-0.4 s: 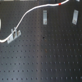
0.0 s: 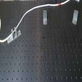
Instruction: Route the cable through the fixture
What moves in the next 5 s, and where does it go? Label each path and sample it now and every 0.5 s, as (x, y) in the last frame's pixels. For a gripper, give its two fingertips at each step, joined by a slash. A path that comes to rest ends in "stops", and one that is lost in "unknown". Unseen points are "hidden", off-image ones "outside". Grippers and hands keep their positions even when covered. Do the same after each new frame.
white cable: (35, 8) (36, 7) (37, 7) (37, 6) (38, 6) (38, 5) (38, 4) (37, 2) (36, 1) stops
robot gripper: (78, 2)/(78, 1) (78, 2)/(77, 1) (78, 2)/(77, 1) (77, 3)/(77, 2) (75, 3)/(75, 2) (72, 4)/(72, 3) (73, 3)/(73, 2) (72, 3)/(72, 2) (68, 3)/(68, 2) (66, 6)/(66, 5) (66, 13)/(65, 11)

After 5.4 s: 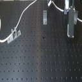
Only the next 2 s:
robot gripper: (65, 14)/(65, 13) (62, 16)/(61, 14) (59, 17)/(59, 15) (59, 18)/(59, 16) (60, 21)/(60, 20)

